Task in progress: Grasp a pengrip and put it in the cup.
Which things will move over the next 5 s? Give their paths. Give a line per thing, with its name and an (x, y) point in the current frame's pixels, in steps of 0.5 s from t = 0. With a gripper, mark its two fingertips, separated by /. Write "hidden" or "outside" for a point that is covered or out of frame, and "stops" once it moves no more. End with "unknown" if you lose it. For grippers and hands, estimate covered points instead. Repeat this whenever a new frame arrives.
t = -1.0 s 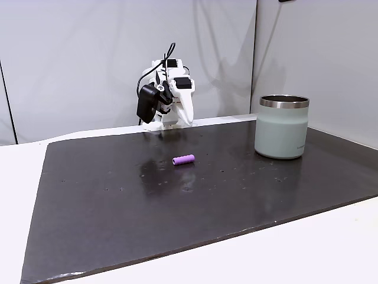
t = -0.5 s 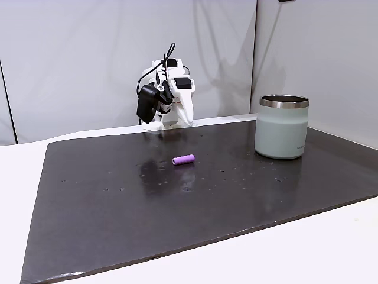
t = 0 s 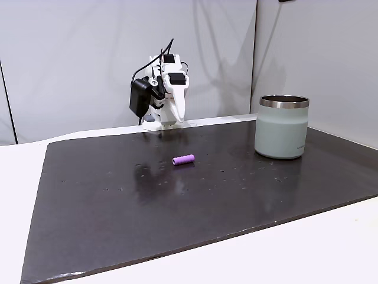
purple pen grip: (184, 160) (184, 160) (184, 160) (184, 160) (184, 160) (184, 160) (183, 159) (192, 130) (222, 101) (257, 87) (277, 84)
white robot gripper: (181, 121)/(182, 118) (180, 118)/(183, 112) (176, 125)/(181, 119) (171, 138)/(174, 137) (175, 151)/(178, 153) (179, 159)/(182, 163) (182, 159)/(185, 162) (192, 129)/(194, 131) (219, 99)/(224, 101) (253, 86)/(261, 86) (273, 84)/(282, 83)

